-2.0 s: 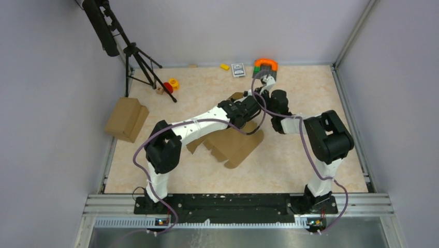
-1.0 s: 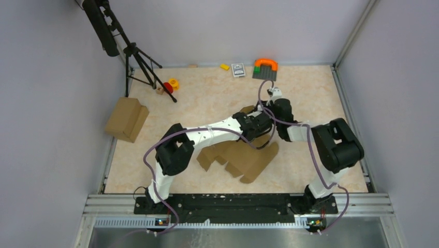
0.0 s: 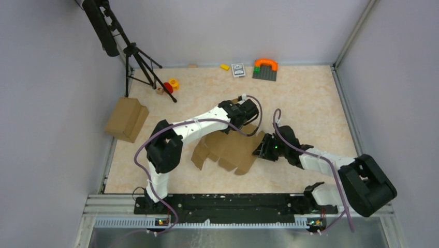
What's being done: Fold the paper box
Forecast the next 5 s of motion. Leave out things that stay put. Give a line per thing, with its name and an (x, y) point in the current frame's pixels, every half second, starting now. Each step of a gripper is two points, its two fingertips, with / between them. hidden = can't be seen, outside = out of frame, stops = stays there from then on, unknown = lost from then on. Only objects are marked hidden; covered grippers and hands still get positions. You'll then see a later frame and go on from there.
robot's left gripper: (214, 124)/(214, 124) (218, 126)/(218, 126) (220, 127)/(220, 127) (219, 128)/(219, 128) (219, 129)/(219, 129) (220, 129)/(220, 129) (221, 130)/(221, 130) (221, 132)/(225, 136) (203, 111)/(214, 115) (208, 120)/(221, 123) (210, 125)/(221, 128)
robot's right gripper: (253, 153)/(258, 155) (249, 152)/(251, 153) (249, 151)/(254, 152) (258, 132)/(264, 134) (250, 113)/(255, 113) (239, 104)/(245, 101) (239, 108)/(239, 108) (239, 108)/(240, 108) (240, 109)/(240, 108) (240, 108)/(240, 108) (238, 111)/(238, 111)

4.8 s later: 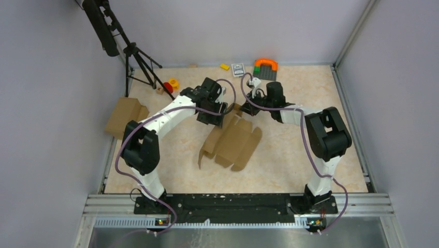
brown cardboard box blank: (231, 139) (230, 142) (233, 145) (231, 143) (233, 146) (234, 148) stops
robot's left gripper: (209, 124)/(221, 127) (213, 128)/(222, 130) (214, 128)/(226, 131) (217, 132)/(230, 135) (217, 133)/(227, 137) (216, 136)/(222, 139) stops
robot's right gripper: (239, 109)/(239, 109) (239, 112)/(239, 111) (239, 112)/(239, 112) (239, 112)/(239, 112) (237, 111)/(237, 111) (240, 119)/(240, 119) (240, 120)/(240, 120) (238, 120)/(238, 120) (239, 123)/(239, 123) (237, 129)/(238, 129) (239, 131)/(243, 131)

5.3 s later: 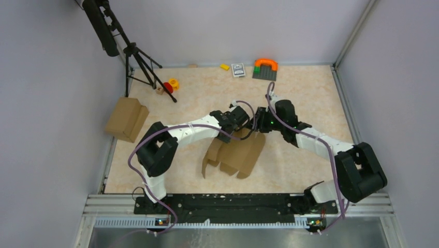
brown cardboard box blank: (235, 149) (235, 150) (234, 151) (233, 151) (231, 151) (230, 151) (230, 152) (230, 152) (229, 152) (226, 156) (229, 159)
robot's left gripper: (217, 135)/(222, 138) (216, 135)/(222, 138) (215, 135)/(220, 138) (213, 136)/(218, 139) (211, 137)/(216, 141) (209, 138)/(214, 142) (210, 139)/(215, 142) (210, 139)/(215, 142) (209, 138)/(219, 145) (213, 136)/(229, 142) (203, 132)/(220, 135)
robot's right gripper: (246, 125)/(251, 126) (246, 124)/(250, 124) (239, 126)/(246, 124) (236, 125)/(244, 121) (233, 127)/(240, 123) (231, 129)/(236, 125) (229, 128)/(233, 125) (228, 128)/(229, 127) (229, 127)/(229, 126) (229, 132)/(229, 132) (243, 141)/(243, 141)

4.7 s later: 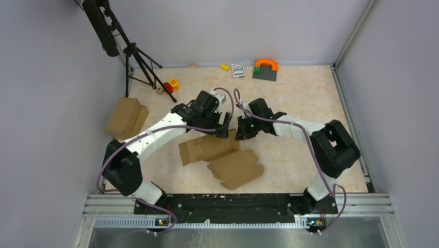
brown cardboard box blank: (224, 159) (232, 160) (239, 158) (240, 158) (243, 159) (244, 162) (241, 167) (241, 169) (242, 171) (242, 171) (240, 166)
robot's left gripper: (210, 131)/(227, 136) (198, 141)/(215, 142) (201, 148)/(217, 148) (201, 148)/(217, 148) (200, 149)/(216, 149) (199, 145)/(214, 146) (212, 141)/(224, 144) (224, 147)/(229, 149) (226, 149)/(229, 151) (226, 149)/(230, 151) (221, 149)/(225, 150)
robot's right gripper: (236, 139)/(236, 139) (250, 140)/(250, 140) (256, 142)/(257, 142) (257, 144)/(259, 143) (262, 143)/(262, 143) (261, 139)/(261, 139) (252, 142)/(252, 142) (251, 145)/(252, 145) (251, 146)/(256, 144) (249, 142)/(259, 138) (259, 139)/(271, 136)

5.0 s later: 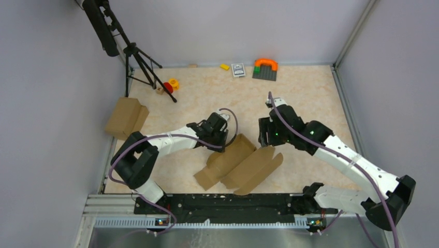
brown cardboard box blank: (240, 165) (237, 162) (235, 162) (237, 160) (241, 156) (242, 154) (244, 152) (246, 151) (250, 152) (253, 153) (251, 147)
robot's left gripper: (220, 149)/(224, 150) (215, 151)/(219, 151) (217, 152)/(222, 153) (220, 155)/(226, 155) (221, 157)/(228, 158) (214, 153)/(226, 154) (204, 137)/(216, 137) (215, 124)/(223, 127) (223, 128)/(229, 132) (224, 132)/(230, 137) (225, 139)/(226, 140)
robot's right gripper: (260, 139)/(272, 137) (261, 155)/(277, 157) (250, 159)/(261, 161) (242, 151)/(254, 151) (240, 146)/(252, 143) (239, 138)/(255, 133) (249, 135)/(267, 131) (259, 138)/(278, 136) (263, 139)/(282, 137) stops

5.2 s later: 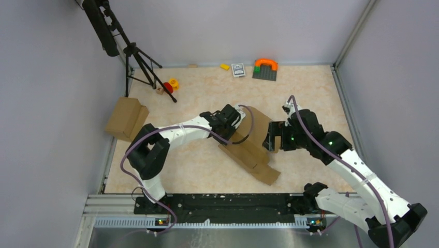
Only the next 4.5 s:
brown cardboard box blank: (250, 143) (233, 136) (225, 128) (224, 128) (227, 131) (228, 134) (229, 135) (231, 136) stops
robot's left gripper: (223, 141)/(223, 141) (205, 150)/(205, 150) (205, 149)/(205, 149) (204, 150)/(204, 150) (206, 151)/(206, 151) (205, 151)/(212, 151) (207, 149)/(208, 149) stops
robot's right gripper: (264, 143)/(283, 142) (258, 155)/(273, 156) (244, 156)/(257, 159) (240, 147)/(250, 149) (239, 149)/(243, 149) (246, 154)/(248, 154) (246, 154)/(249, 153) (240, 149)/(256, 146) (243, 148)/(259, 144) (239, 153)/(249, 148)

